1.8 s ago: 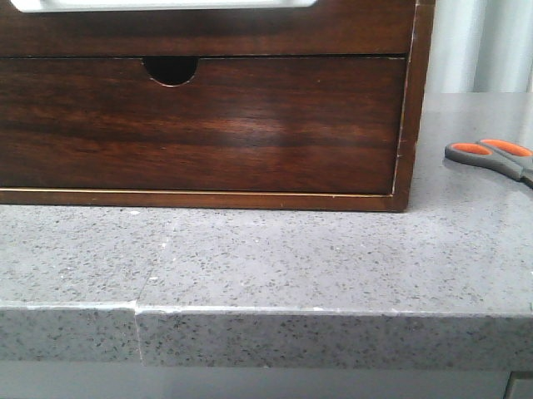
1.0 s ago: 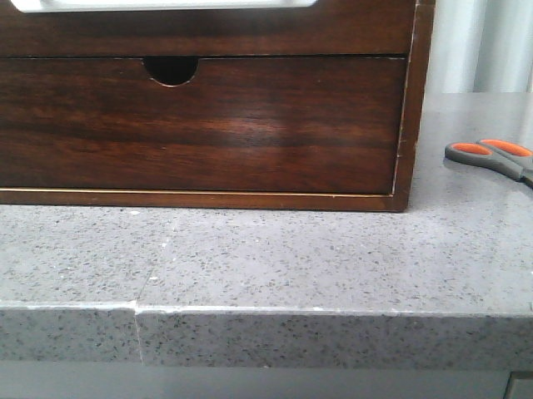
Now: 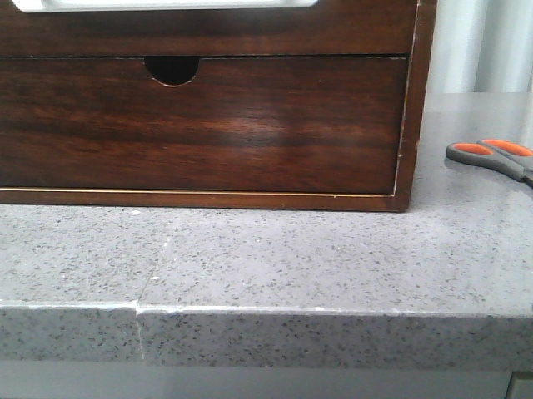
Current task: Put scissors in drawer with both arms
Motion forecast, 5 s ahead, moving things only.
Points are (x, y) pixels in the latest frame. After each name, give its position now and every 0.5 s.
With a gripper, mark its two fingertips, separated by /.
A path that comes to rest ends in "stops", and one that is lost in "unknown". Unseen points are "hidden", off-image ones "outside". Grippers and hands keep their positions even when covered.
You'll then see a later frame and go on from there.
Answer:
wooden drawer with white handle: (206, 27) (206, 27) (206, 27) (206, 27) (206, 27) (206, 27) (212, 28) (220, 29) (233, 29) (233, 37) (233, 37)
left gripper: outside outside outside outside (62, 24)/(48, 1) (62, 7)/(50, 0) (44, 7)/(34, 0) (29, 7)/(21, 0) outside outside outside

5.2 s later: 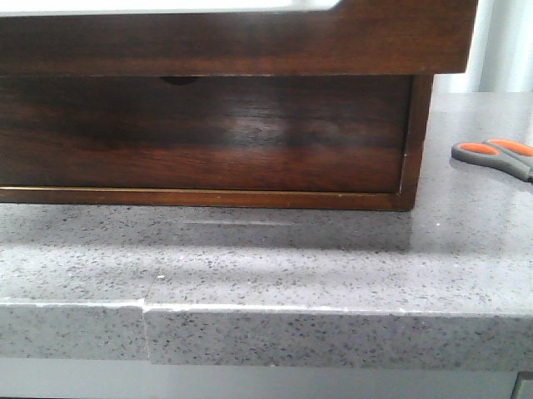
scissors with gray and orange handles: (500, 161) (500, 161) (500, 161) (499, 159) (497, 157) (496, 155) (505, 133) hidden hidden hidden hidden
right gripper: outside outside outside outside outside (503, 172)/(531, 165) (529, 146)/(531, 140) outside outside outside outside

